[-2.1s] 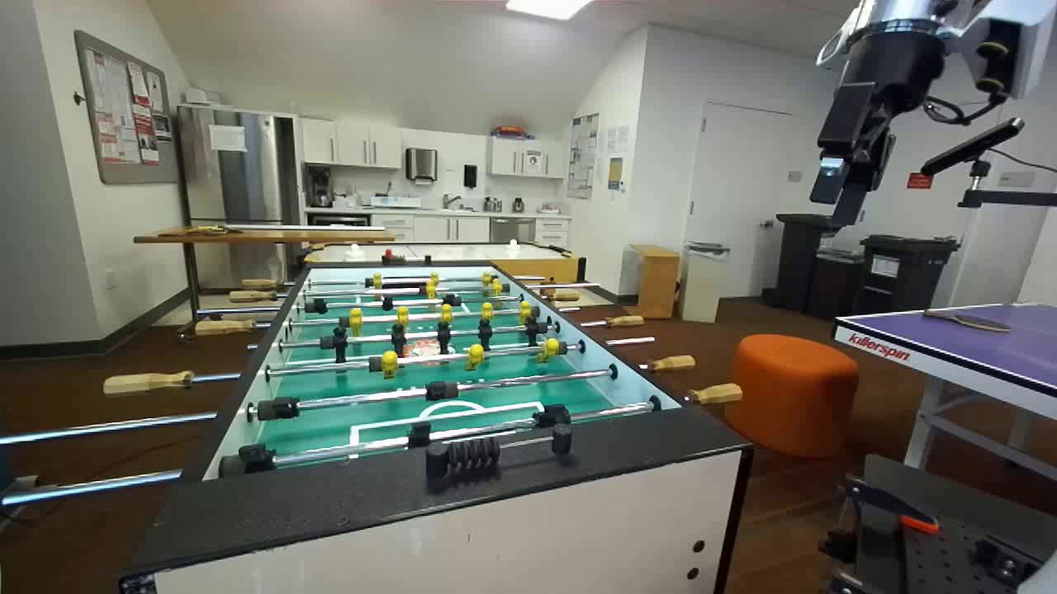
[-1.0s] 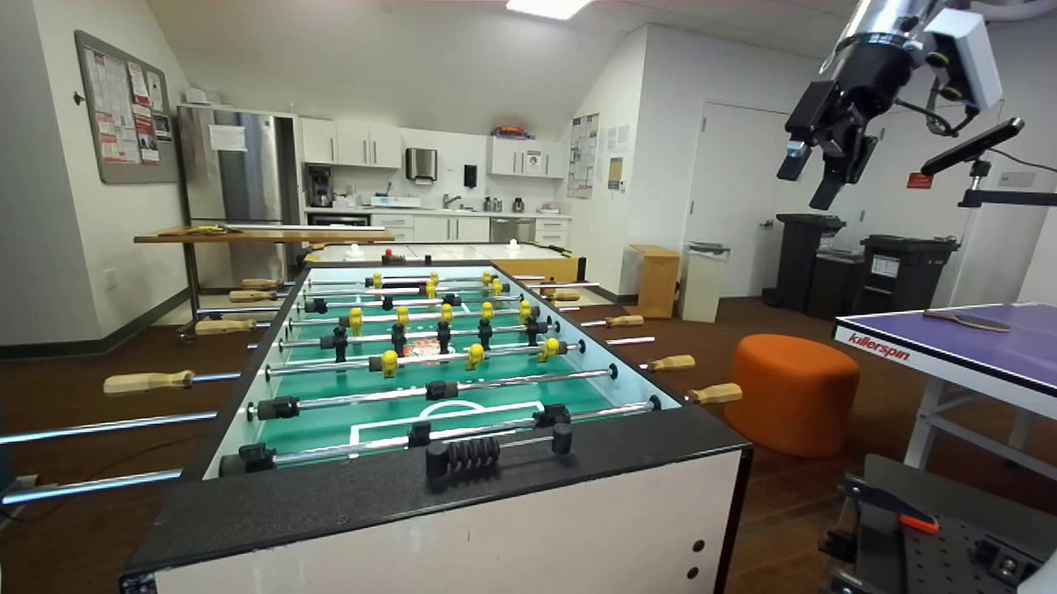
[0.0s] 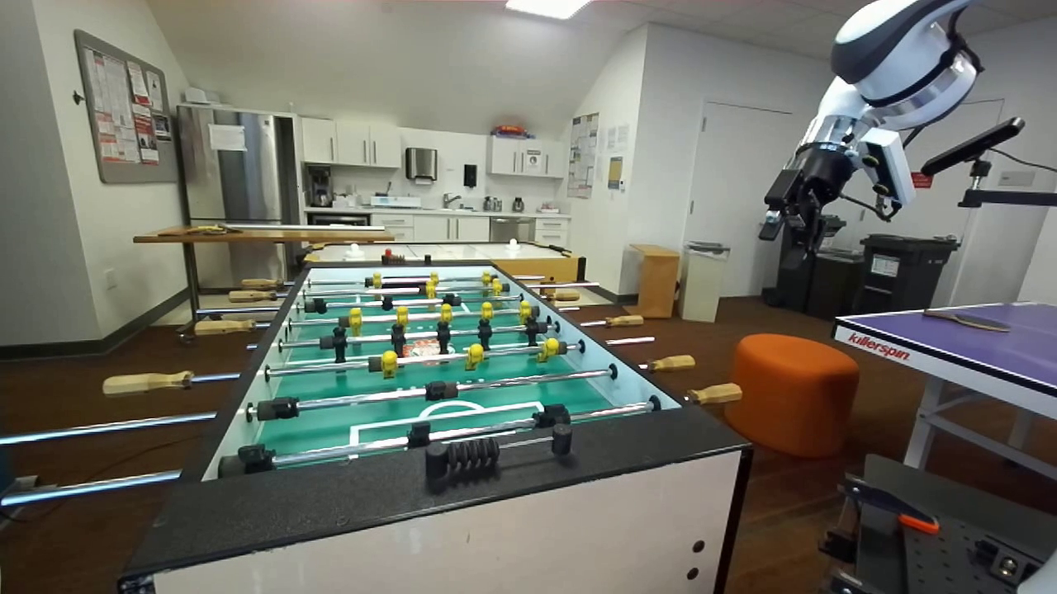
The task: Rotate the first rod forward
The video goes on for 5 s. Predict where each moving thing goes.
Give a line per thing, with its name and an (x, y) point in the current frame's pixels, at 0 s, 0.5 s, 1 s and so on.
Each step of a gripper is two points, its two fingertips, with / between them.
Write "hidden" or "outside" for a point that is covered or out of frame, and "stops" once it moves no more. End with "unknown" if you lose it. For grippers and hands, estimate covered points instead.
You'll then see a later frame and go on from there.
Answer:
gripper: (785, 269)/(766, 241) (793, 271)/(780, 227) (785, 308)/(774, 264) (776, 328)/(764, 287) (761, 338)/(756, 298) (759, 371)/(753, 335) (761, 381)/(754, 347) (761, 397)/(754, 361) (756, 409)/(753, 372) (748, 411)/(748, 372) (745, 413)/(746, 374)

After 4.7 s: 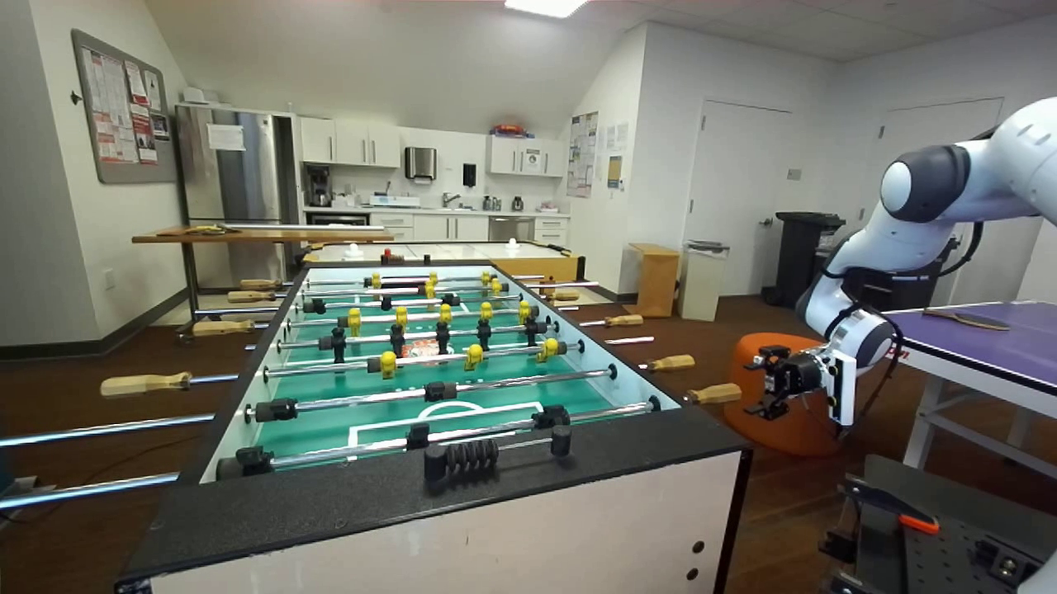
gripper: (748, 411)/(748, 372) (742, 414)/(743, 375) (731, 412)/(734, 372) (728, 411)/(733, 371) (724, 409)/(729, 374) (723, 406)/(725, 389) stops

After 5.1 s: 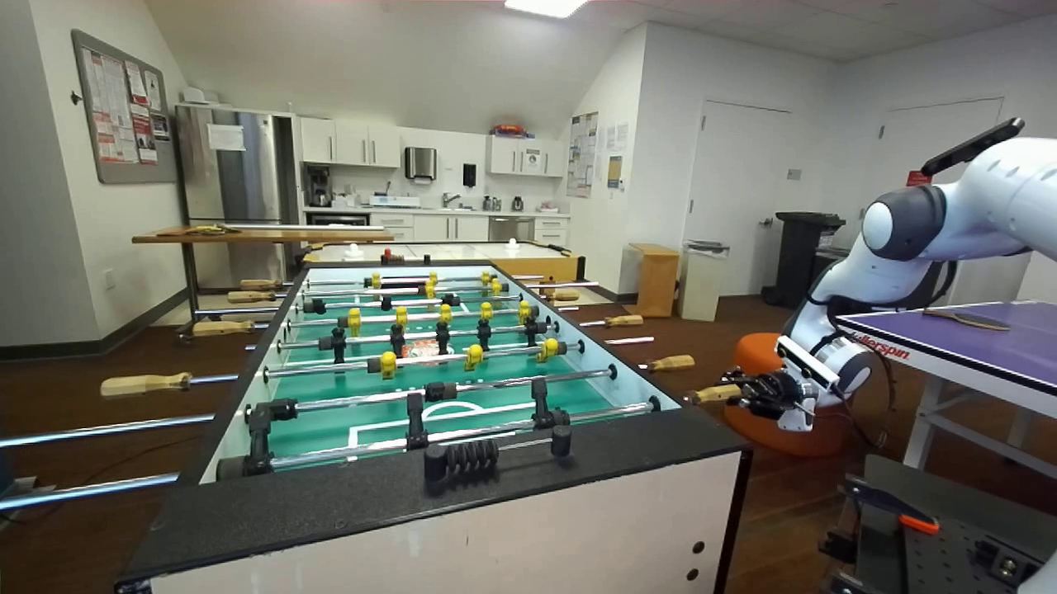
gripper: (729, 402)/(717, 389) (729, 402)/(717, 389) (730, 398)/(716, 392) (730, 395)/(717, 396) (730, 395)/(717, 396) (729, 392)/(718, 399) (727, 389)/(720, 403) (723, 388)/(722, 405) (722, 388)/(723, 406) (719, 388)/(726, 406) (729, 384)/(741, 415)

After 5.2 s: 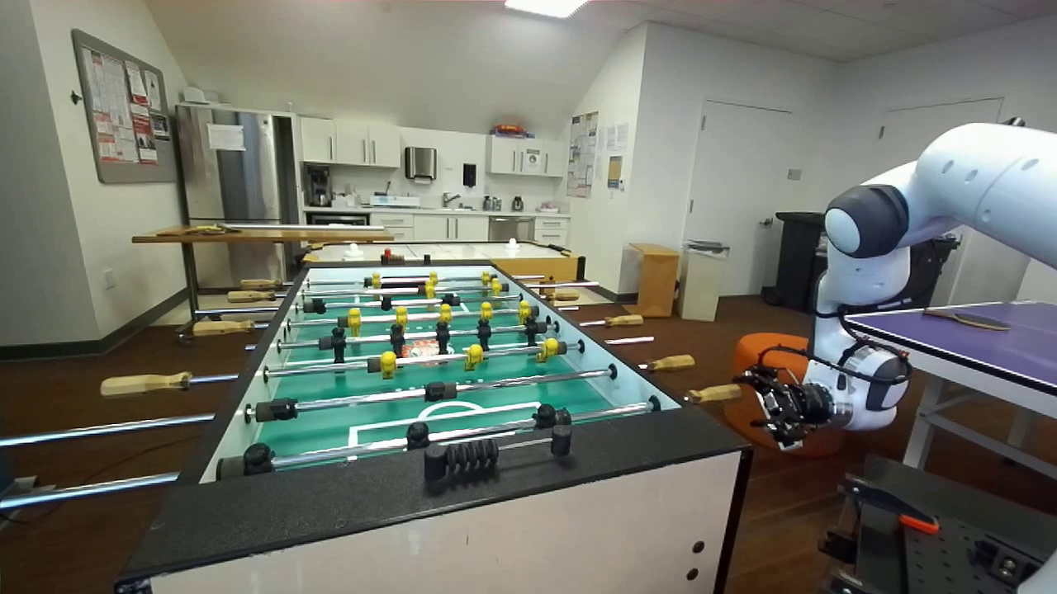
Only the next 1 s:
gripper: (737, 383)/(753, 423) (744, 355)/(760, 398) (779, 321)/(806, 362)

